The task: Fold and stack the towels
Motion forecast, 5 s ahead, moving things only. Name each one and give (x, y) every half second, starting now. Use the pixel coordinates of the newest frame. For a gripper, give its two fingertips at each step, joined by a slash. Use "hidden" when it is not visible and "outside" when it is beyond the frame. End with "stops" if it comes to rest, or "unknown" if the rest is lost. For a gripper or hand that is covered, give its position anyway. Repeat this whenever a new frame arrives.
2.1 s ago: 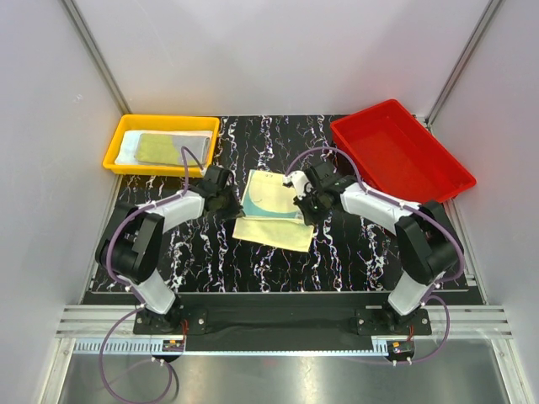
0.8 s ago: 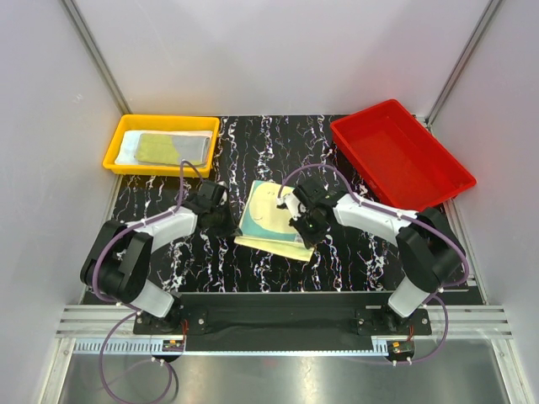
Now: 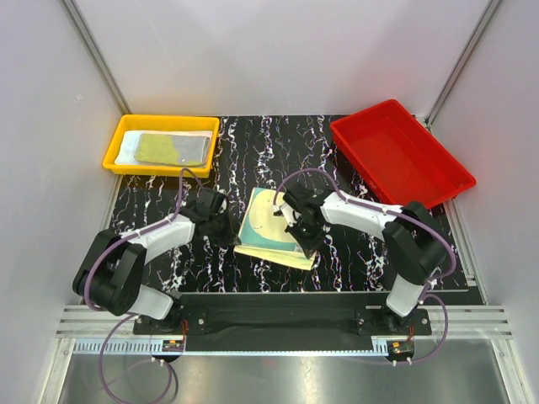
yellow and teal towel: (276, 228) (278, 229) (280, 229) (281, 221) (281, 218) (281, 218) (280, 219) stops
robot's left gripper: (239, 242)/(239, 242) (228, 238)/(238, 236) (229, 231)/(239, 228) (229, 227)/(238, 225) (240, 240)/(248, 238) (243, 239)/(244, 239) (241, 240)/(241, 240) (238, 240)/(243, 239) (241, 241)/(246, 240) (240, 244)/(246, 243) (234, 246)/(242, 245)
robot's right gripper: (308, 257)/(308, 257) (301, 258)/(308, 253) (309, 227)/(314, 226) (306, 200)/(312, 200) (318, 235)/(323, 235) (316, 239)/(320, 239) (317, 239)/(321, 239) (316, 240)/(320, 241) (312, 242)/(316, 243) stops

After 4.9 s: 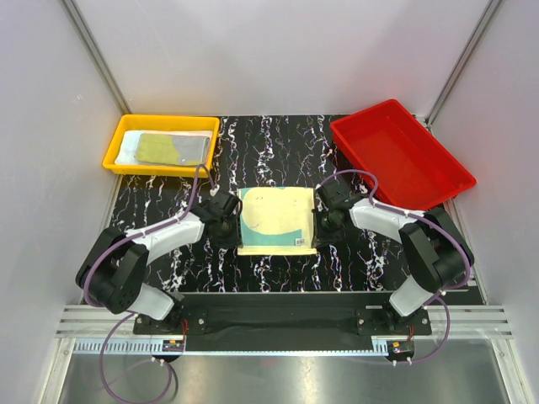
robot's left gripper: (234, 246)/(242, 245) (237, 246)/(241, 246) (239, 244)/(240, 244) (239, 242)/(239, 242) (238, 237)/(238, 237) (237, 251)/(237, 251) (238, 252)/(238, 252) (234, 248)/(240, 247) (254, 203)/(259, 203) (245, 199)/(250, 199) (248, 190)/(254, 190)
robot's right gripper: (312, 246)/(315, 246) (312, 247)/(312, 247) (312, 247)/(312, 247) (313, 246)/(313, 246) (313, 236)/(313, 236) (316, 251)/(316, 251) (313, 257)/(313, 257) (312, 253)/(320, 254) (308, 208)/(308, 208) (316, 200)/(316, 200) (315, 191)/(315, 191)

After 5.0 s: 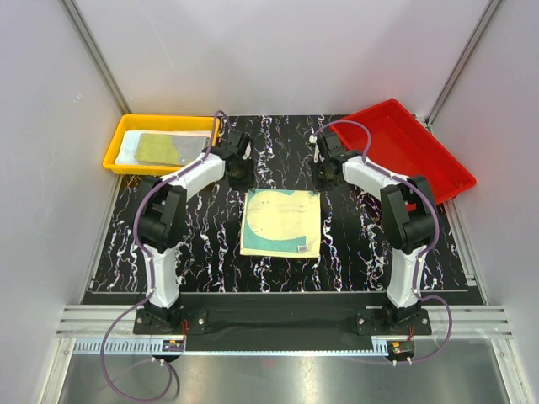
yellow and teal towel: (281, 224) (281, 222) (281, 222) (281, 222) (281, 222) (281, 222) (283, 220) (285, 214) (286, 214) (287, 221) (287, 224)
robot's left gripper: (248, 191)/(254, 190) (249, 196)/(255, 195) (245, 188)/(255, 187) (241, 195)/(250, 197) (242, 189)/(251, 193) (244, 190)/(249, 193) (248, 192)/(248, 192) (245, 187)/(245, 187) (245, 192)/(245, 192) (247, 205)/(247, 205) (248, 222)/(248, 222)
robot's right gripper: (315, 191)/(315, 191) (320, 193)/(320, 193) (314, 185)/(317, 184) (316, 195)/(321, 192) (314, 194)/(319, 191) (313, 194)/(316, 192) (314, 193)/(314, 193) (317, 181)/(317, 181) (321, 182)/(321, 182) (326, 198)/(326, 198) (325, 212)/(325, 212)

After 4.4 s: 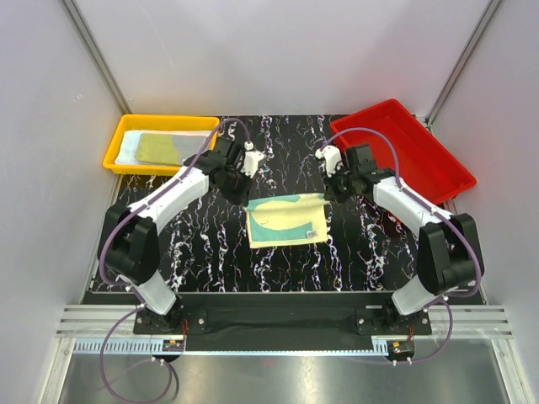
yellow and teal towel: (287, 221) (287, 224) (288, 226) (289, 228) (288, 228) (287, 229) (287, 230) (287, 230) (282, 228) (255, 200) (224, 175)
robot's left gripper: (246, 204)/(246, 204) (248, 221)/(248, 221) (249, 229)/(249, 229) (245, 237)/(249, 240) (254, 228)/(261, 230) (249, 236)/(260, 237) (241, 245)/(255, 244) (243, 234)/(256, 232) (250, 233)/(250, 233) (235, 184)/(235, 184) (195, 153)/(195, 153)
robot's right gripper: (326, 197)/(326, 197) (325, 211)/(325, 211) (325, 222)/(325, 222) (326, 229)/(329, 227) (319, 226)/(319, 226) (320, 234)/(321, 234) (320, 244)/(321, 244) (319, 222)/(320, 222) (318, 214)/(319, 214) (316, 205)/(318, 205) (311, 197)/(313, 197)

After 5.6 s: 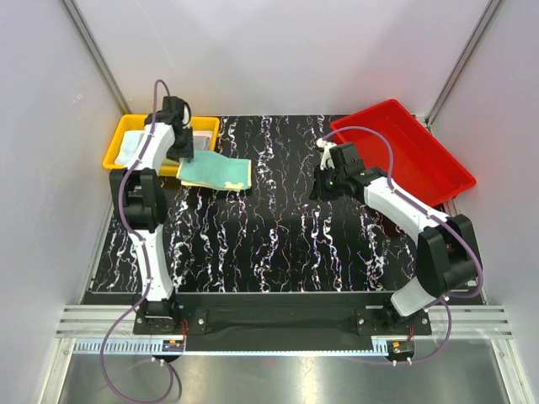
yellow and teal towel: (214, 172) (216, 173) (217, 174) (218, 174) (218, 174) (226, 178) (239, 184) (254, 193) (261, 197) stops
robot's left gripper: (179, 161)/(188, 161) (179, 167)/(191, 165) (175, 166)/(189, 163) (178, 184)/(192, 177) (169, 175)/(182, 166) (172, 175)/(184, 166) (175, 170)/(187, 161) (181, 162)/(194, 154) (229, 199)/(240, 195) (226, 204)/(238, 200) (222, 202)/(235, 199)
robot's right gripper: (310, 197)/(312, 197) (309, 196)/(311, 196) (302, 190)/(305, 190) (260, 174)/(267, 175) (249, 182)/(254, 182) (259, 184)/(259, 184) (273, 192)/(274, 192) (293, 203)/(294, 203) (296, 206)/(298, 206) stops

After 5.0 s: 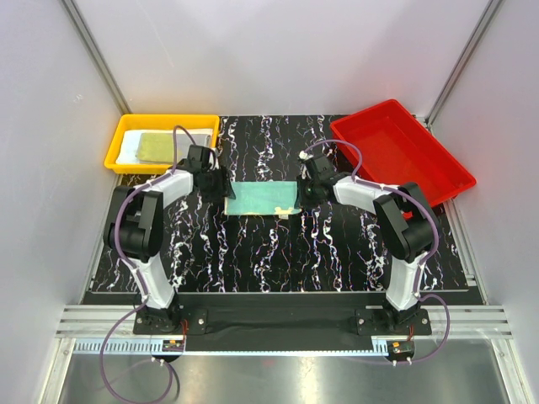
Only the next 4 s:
yellow and teal towel: (262, 198) (262, 198) (262, 198) (261, 198) (242, 182) (205, 152) (175, 147) (171, 149) (171, 149)
robot's left gripper: (222, 200)/(235, 197) (224, 202)/(235, 199) (233, 200)/(234, 200) (230, 197)/(230, 197) (219, 169)/(219, 169) (173, 137)/(173, 137) (142, 139)/(142, 139) (132, 148)/(148, 143) (193, 154)/(219, 151)
robot's right gripper: (296, 206)/(298, 206) (296, 205)/(298, 205) (295, 204)/(299, 204) (291, 191)/(303, 191) (291, 185)/(305, 184) (298, 188)/(312, 187) (299, 183)/(313, 182) (295, 184)/(318, 183) (299, 172)/(323, 172)

